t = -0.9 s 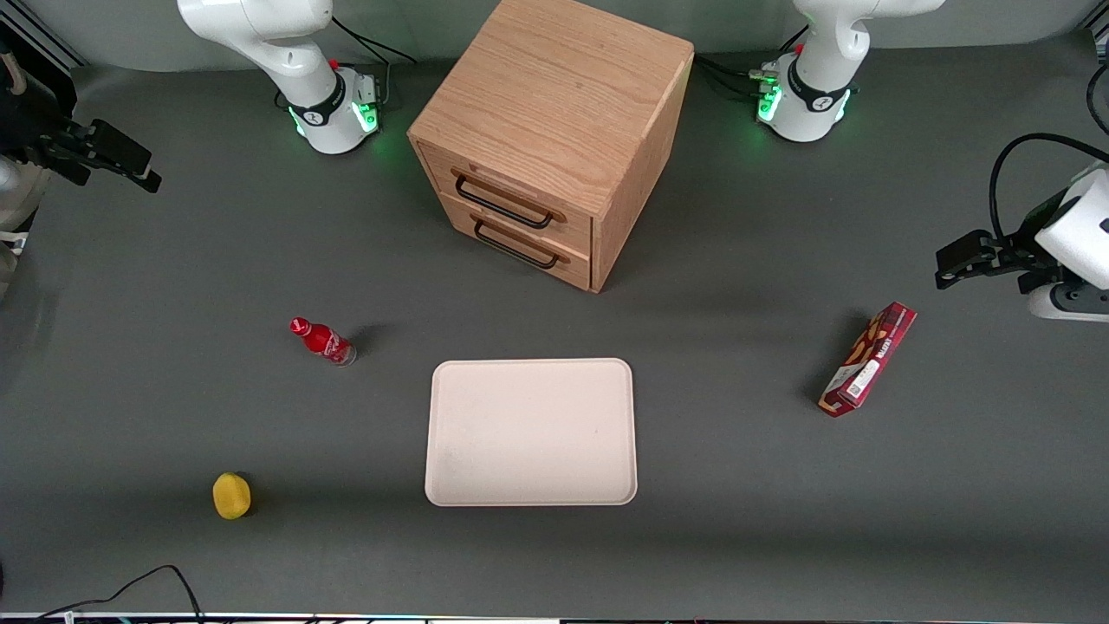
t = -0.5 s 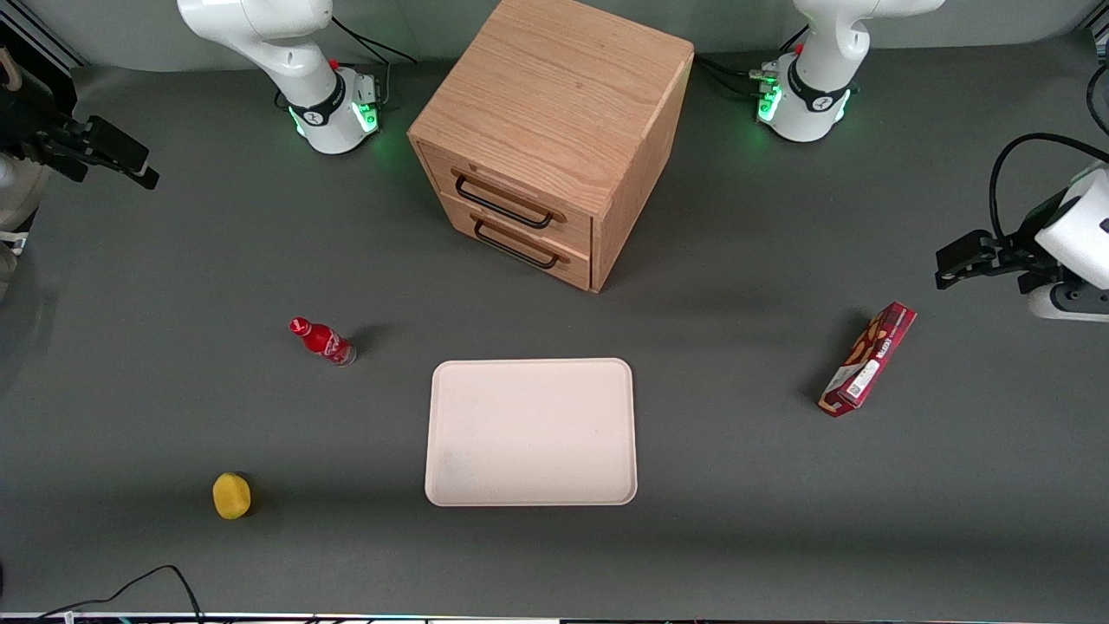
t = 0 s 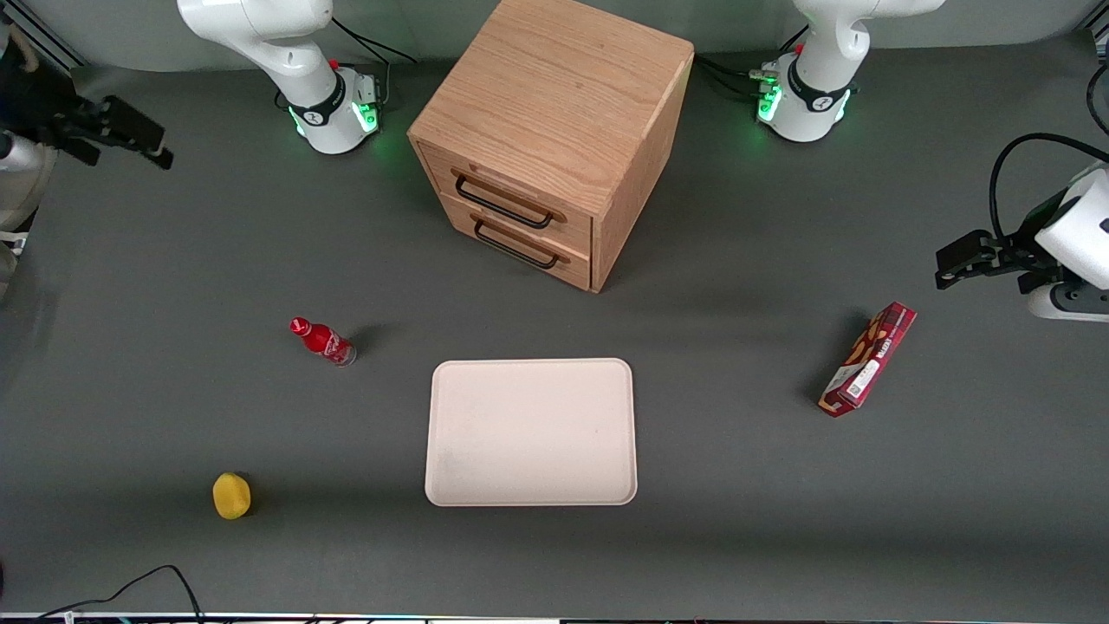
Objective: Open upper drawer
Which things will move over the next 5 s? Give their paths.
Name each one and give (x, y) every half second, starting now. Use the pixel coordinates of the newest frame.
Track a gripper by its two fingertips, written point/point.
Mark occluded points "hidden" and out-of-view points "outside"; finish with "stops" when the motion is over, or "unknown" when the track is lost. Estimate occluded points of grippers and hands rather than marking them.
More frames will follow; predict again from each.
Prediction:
wooden upper drawer with black handle: (542, 140) (542, 140) (542, 140) (542, 140) (542, 140) (542, 140) (542, 140) (536, 149) (524, 169) (510, 192) (495, 216)
gripper: (99, 161)/(167, 165) (227, 143)/(292, 123) (361, 209)/(412, 164) (461, 262)/(499, 218) (469, 258)/(502, 214) (469, 245)/(500, 202) (468, 246)/(499, 204) (467, 253)/(498, 210) (453, 283)/(485, 243) (441, 311)/(474, 272) (426, 340)/(460, 302)

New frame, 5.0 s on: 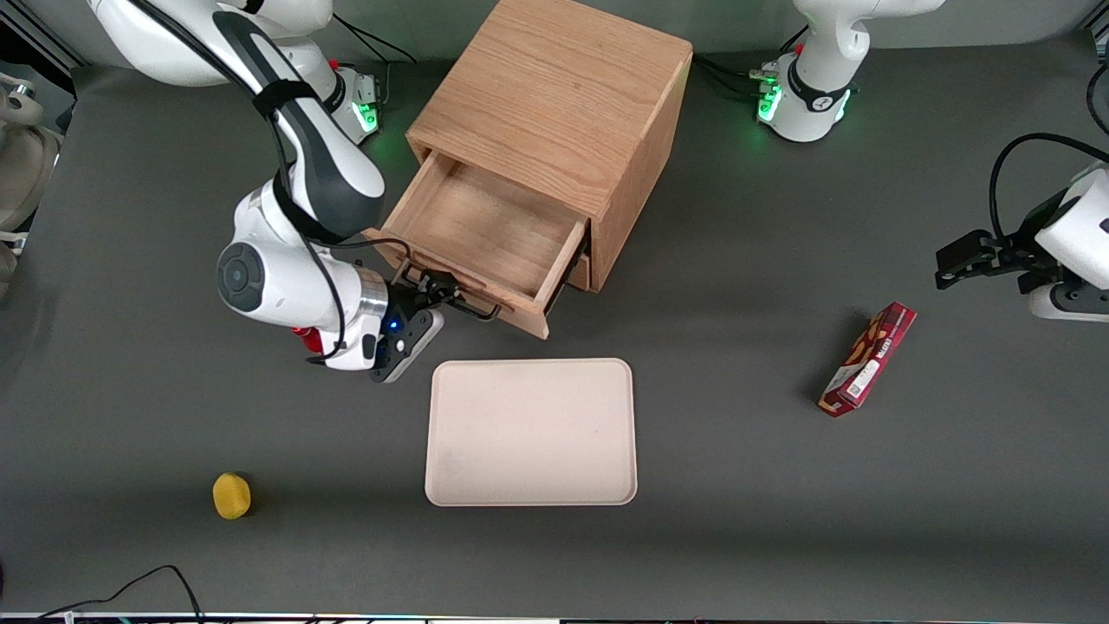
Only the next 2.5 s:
wooden upper drawer with black handle: (496, 215) (480, 240) (466, 262) stops
gripper: (427, 339)/(460, 301) (404, 366)/(438, 327) (378, 388)/(413, 348) (356, 369)/(391, 323) (251, 261)/(312, 227) (84, 176)/(149, 183)

